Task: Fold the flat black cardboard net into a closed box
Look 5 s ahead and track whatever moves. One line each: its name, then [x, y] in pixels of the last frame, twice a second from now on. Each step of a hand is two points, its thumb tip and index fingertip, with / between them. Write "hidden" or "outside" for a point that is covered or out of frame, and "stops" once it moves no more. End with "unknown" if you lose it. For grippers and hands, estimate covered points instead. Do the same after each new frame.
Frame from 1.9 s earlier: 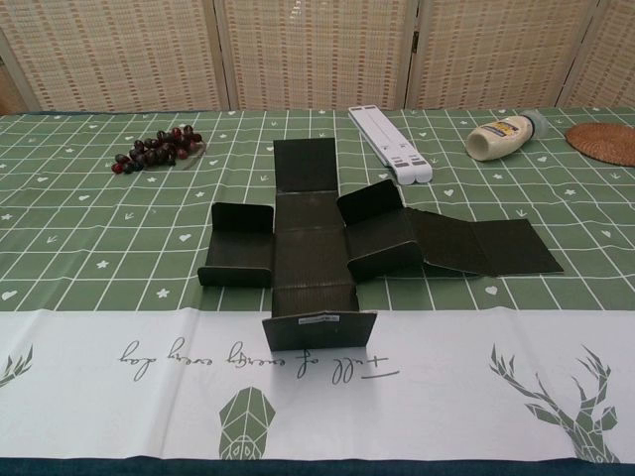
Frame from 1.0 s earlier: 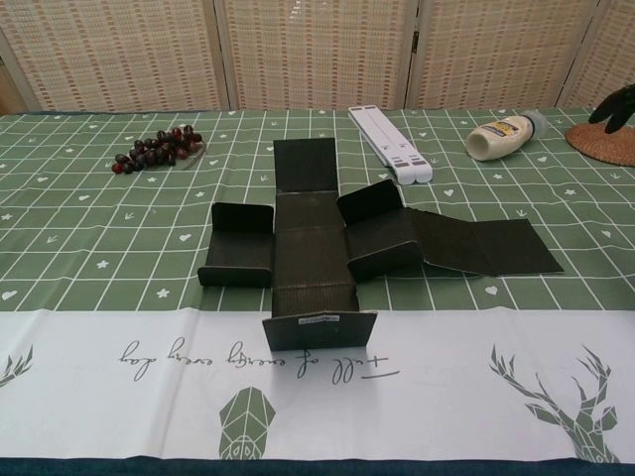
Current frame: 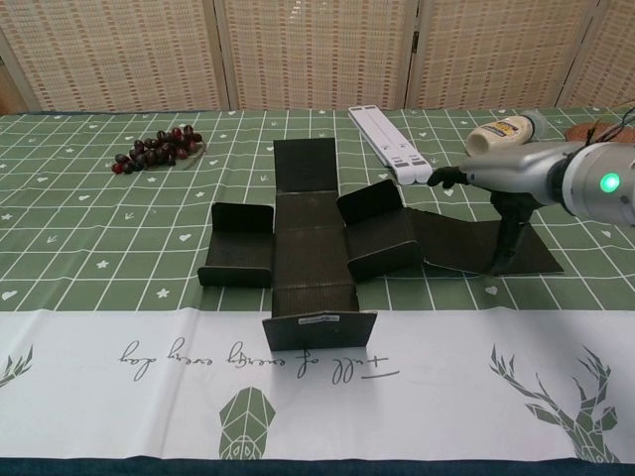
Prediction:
black cardboard box: [345, 244] [345, 244] [345, 244] [342, 246] [334, 250] [332, 257] [334, 260] [331, 259] [327, 258] [318, 260] [311, 265]
left robot hand: outside outside outside outside [38, 214]/[57, 150] [91, 243]/[121, 148] [137, 263]/[175, 160] [162, 270]/[199, 170] [182, 276]/[217, 174] [203, 268]/[233, 159] [216, 267]/[238, 157]
right robot hand: [489, 277]/[429, 182] [463, 277]/[414, 192] [444, 279]/[403, 199] [434, 275]/[395, 198] [422, 265]/[384, 191] [422, 266]/[382, 193] [424, 267]/[382, 191] [417, 265]/[376, 189] [408, 263]/[368, 187] [394, 259]/[349, 185] [382, 250]/[321, 183]

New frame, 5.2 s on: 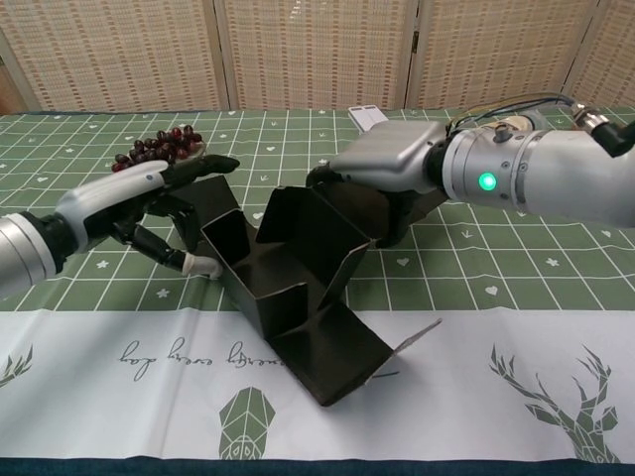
black cardboard box: [309, 268] [312, 274] [308, 277] [308, 275] [307, 272] [305, 269] [305, 265] [304, 268] [299, 266] [266, 233] [211, 170]
left robot hand: [219, 271]/[237, 164] [225, 288]/[246, 192] [241, 304]/[265, 209] [255, 302]/[272, 211] [261, 307]/[273, 219] [262, 312]/[270, 230] [265, 309]/[270, 231] [267, 304]/[269, 233] [260, 294]/[262, 229] [220, 249]/[225, 198] [162, 166]/[170, 141]
right robot hand: [378, 244]/[310, 183] [374, 240]/[293, 189] [369, 240]/[279, 198] [367, 237]/[271, 200] [363, 233]/[266, 201] [357, 230]/[263, 201] [351, 228]/[250, 200] [352, 226]/[241, 189] [358, 216]/[255, 165] [399, 185]/[305, 97] [454, 178]/[386, 58]

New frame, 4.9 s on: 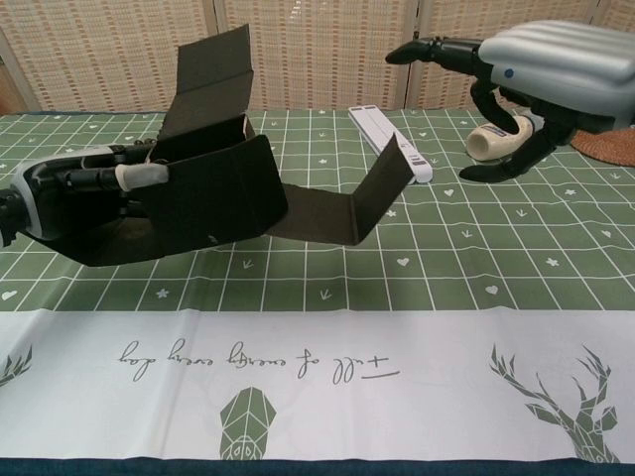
black cardboard box: [213, 176] [200, 147] [195, 135] [196, 146] [189, 139] [189, 142] [195, 158] [219, 209] [233, 231] [245, 248] [249, 256]
left robot hand: [166, 175]/[173, 147] [146, 132]/[158, 118] [138, 110]/[149, 103] [144, 128]/[154, 121] [143, 145]/[156, 131] [142, 155]/[158, 135] [159, 182]/[172, 148] [180, 220]/[200, 169] [199, 258]/[218, 192] [211, 283]/[231, 206] [215, 292]/[237, 211]
right robot hand: [461, 175]/[388, 59] [427, 189]/[377, 56] [365, 194]/[341, 35] [316, 164]/[306, 0] [313, 166]/[278, 0] [325, 173]/[272, 0] [309, 166]/[253, 0] [298, 200]/[223, 47] [294, 252]/[209, 141] [291, 285]/[205, 202] [292, 297]/[207, 238]

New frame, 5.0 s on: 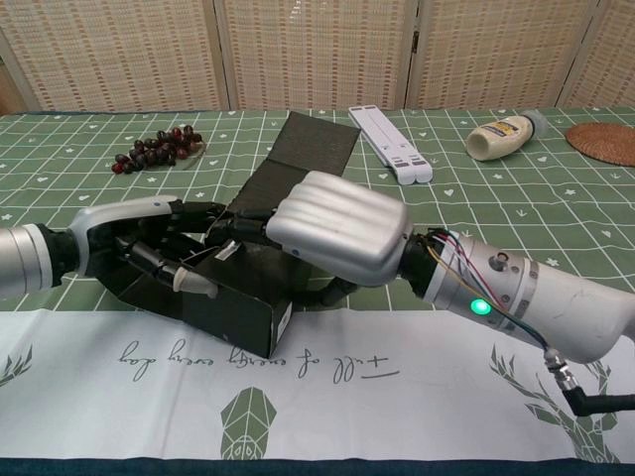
black cardboard box: [249, 256] [249, 254] [248, 256] [246, 258] [245, 256] [246, 255] [247, 258] [249, 257] [247, 254] [234, 248] [240, 213]
left robot hand: [215, 292]/[237, 211] [216, 292]/[236, 213] [216, 289]/[236, 211] [219, 294]/[234, 212] [221, 297]/[231, 211] [213, 284]/[224, 194] [188, 246]/[213, 154] [173, 223]/[204, 128] [160, 209]/[193, 110] [143, 187]/[175, 85] [114, 134]/[129, 40]
right robot hand: [292, 297]/[207, 238] [292, 299]/[220, 248] [296, 302]/[237, 260] [301, 301]/[257, 267] [307, 292]/[259, 258] [334, 281]/[276, 225] [380, 283]/[319, 178] [377, 307]/[347, 194] [318, 327]/[327, 225] [271, 319]/[296, 225] [266, 272]/[297, 196]

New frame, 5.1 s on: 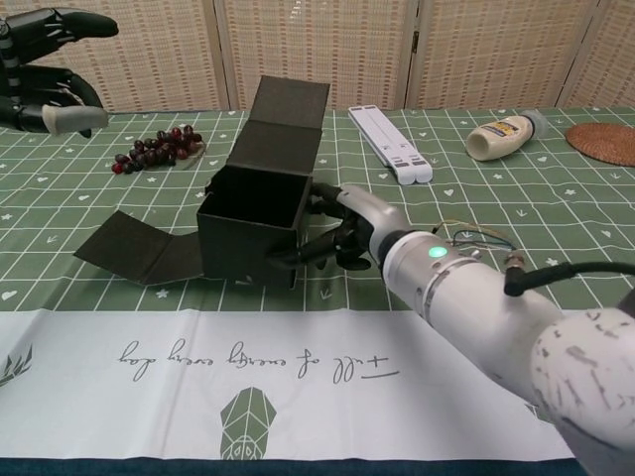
black cardboard box: [245, 202] [316, 99] [319, 68] [282, 90] [259, 121] [252, 157] [261, 195] [268, 224] [263, 230] [260, 239] [258, 240]
left robot hand: [106, 119]/[116, 29] [45, 94]/[33, 4] [64, 103]/[46, 0] [128, 102]/[104, 0] [141, 107]/[134, 0] [175, 150]/[186, 20] [201, 194]/[244, 116] [212, 230]/[266, 198] [207, 238]/[257, 220] [204, 243]/[248, 232] [201, 244]/[244, 233]
right robot hand: [268, 259]/[301, 188] [347, 151]/[390, 104] [355, 123]/[402, 89] [314, 148]/[364, 109] [279, 181]/[328, 129] [268, 218]/[309, 151] [276, 261]/[309, 184] [286, 291]/[306, 209] [284, 302]/[303, 216] [283, 312]/[300, 222] [282, 313]/[300, 222]

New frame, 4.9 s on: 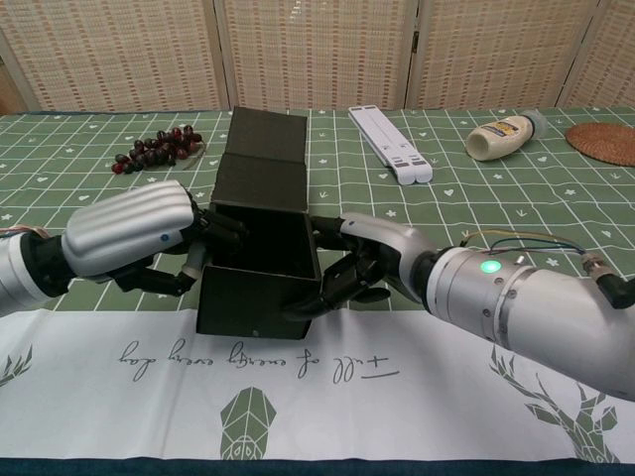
black cardboard box: [258, 240] [257, 241] [261, 241] [275, 233] [284, 223] [280, 231] stops
left robot hand: [201, 245]/[246, 234] [197, 242]/[238, 230] [200, 248]/[235, 233] [201, 318]/[262, 210] [177, 277]/[234, 130] [174, 234]/[205, 94] [174, 232]/[196, 119] [175, 272]/[197, 182] [201, 300]/[218, 212] [234, 297]/[241, 212] [250, 289]/[246, 205]
right robot hand: [282, 313]/[300, 222] [283, 312]/[301, 223] [287, 314]/[304, 225] [298, 302]/[316, 216] [310, 281]/[325, 198] [306, 292]/[320, 205] [351, 233]/[357, 151] [412, 108]/[418, 25] [426, 119]/[430, 37] [440, 119]/[443, 38] [449, 120]/[454, 42]

